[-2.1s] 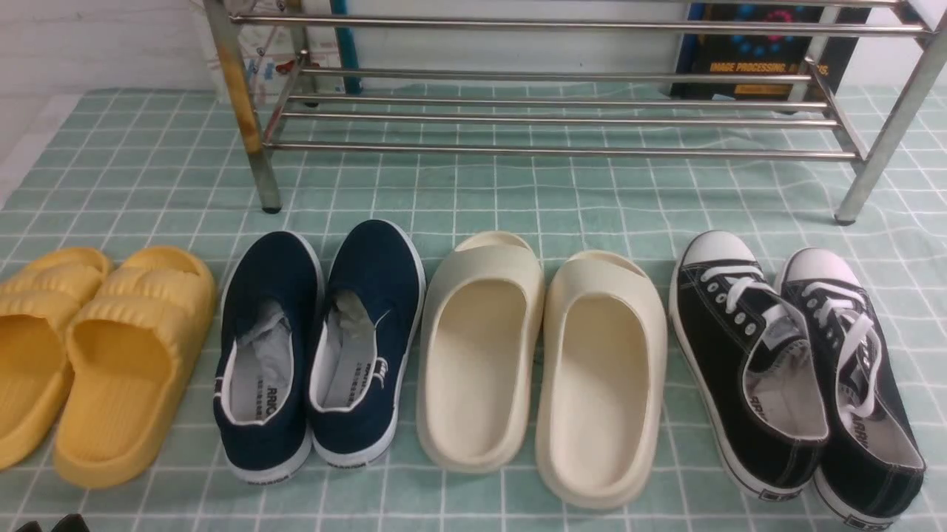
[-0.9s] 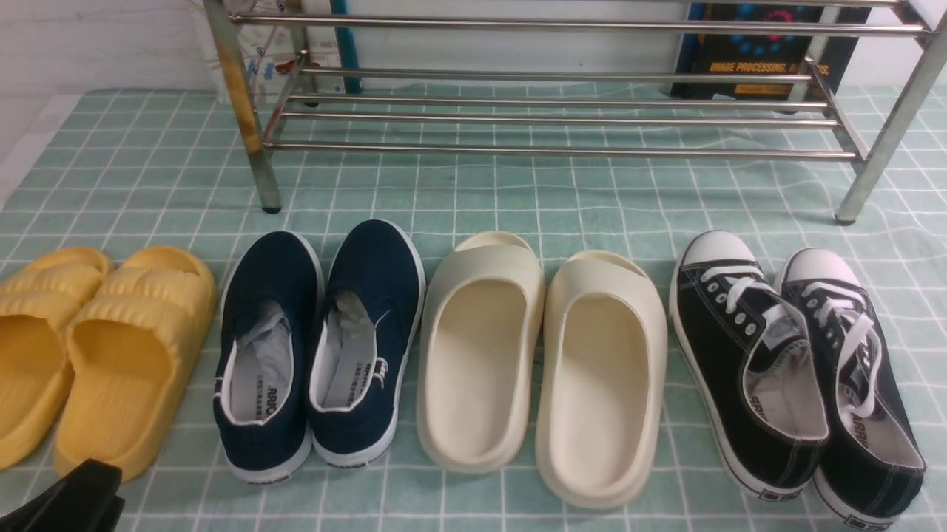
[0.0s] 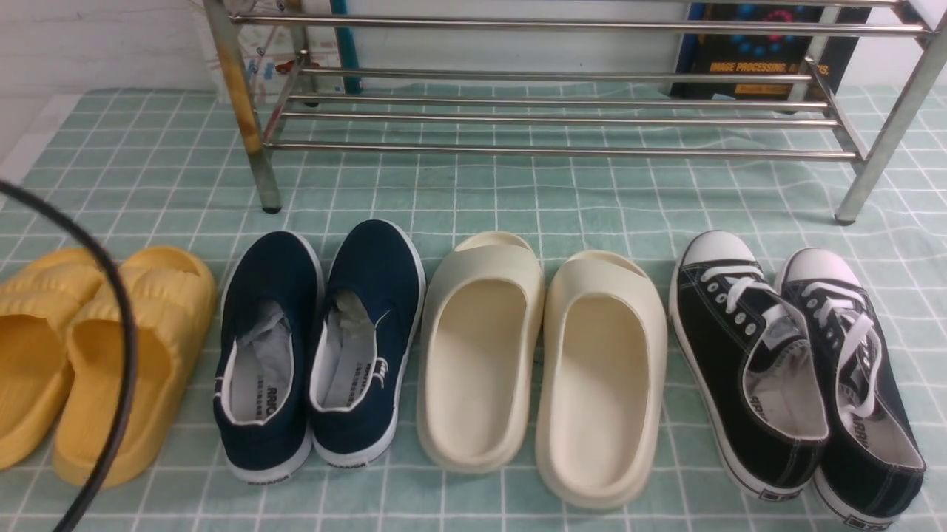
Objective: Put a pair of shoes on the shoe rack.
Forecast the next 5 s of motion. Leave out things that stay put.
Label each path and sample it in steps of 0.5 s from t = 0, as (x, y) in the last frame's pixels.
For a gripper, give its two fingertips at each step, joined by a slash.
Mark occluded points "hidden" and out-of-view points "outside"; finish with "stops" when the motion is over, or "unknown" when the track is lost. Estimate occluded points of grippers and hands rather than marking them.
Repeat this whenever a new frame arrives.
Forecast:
navy slip-on shoe: (269, 355) (269, 355) (269, 355) (279, 302) (317, 198) (363, 145) (367, 111) (355, 101) (358, 105) stops
robot's left gripper: outside (156, 416)/(207, 406) (220, 418)/(274, 400) (221, 363)/(225, 361) (282, 227)/(286, 226) (345, 153)/(348, 152) (353, 135)/(357, 134) (343, 121)/(346, 120) (329, 107)/(352, 99) (283, 63)/(300, 60) (368, 170)/(368, 170)

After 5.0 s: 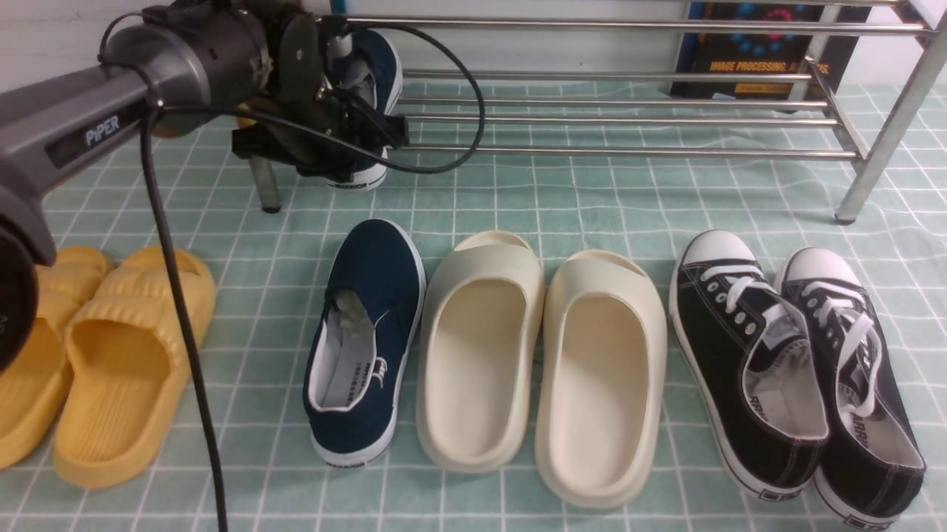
navy slip-on shoe: (364, 343) (364, 343) (364, 343) (364, 343) (364, 343) (364, 338) (396, 228) (432, 119) (442, 95) (444, 109) (444, 114)
robot's left gripper: (368, 170)/(368, 170) (350, 149)/(350, 149) (305, 111)/(348, 102) (235, 146)/(297, 138) (309, 377)/(358, 373) (338, 394)/(340, 394) (385, 218)/(387, 218) (417, 166)/(418, 165) (429, 141)/(430, 141) (424, 131)/(432, 128) (402, 95)/(425, 89)

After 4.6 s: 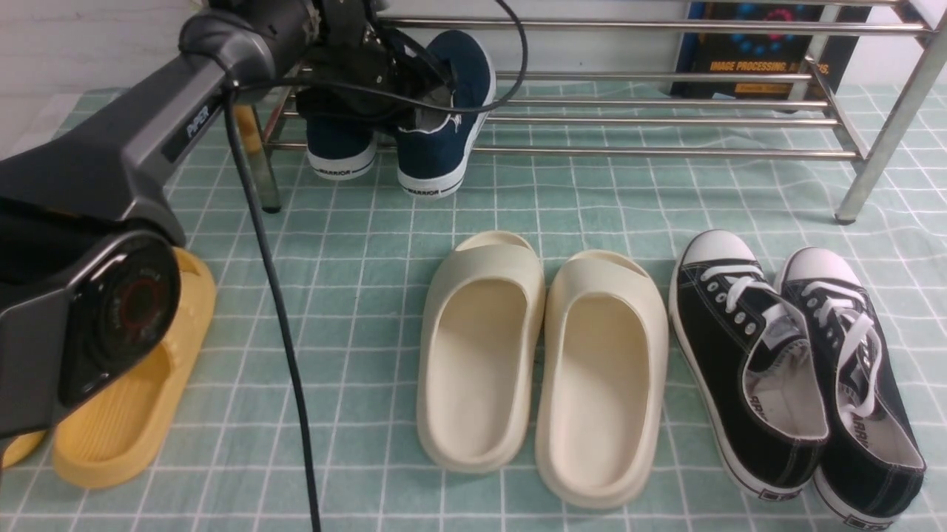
robot's left gripper: (422, 123)/(436, 119) (389, 79)/(408, 75) (475, 178)/(475, 178) (472, 156)/(472, 156) (430, 94)/(450, 93) outside outside outside (28, 362)/(28, 362) outside (35, 525)/(35, 525)

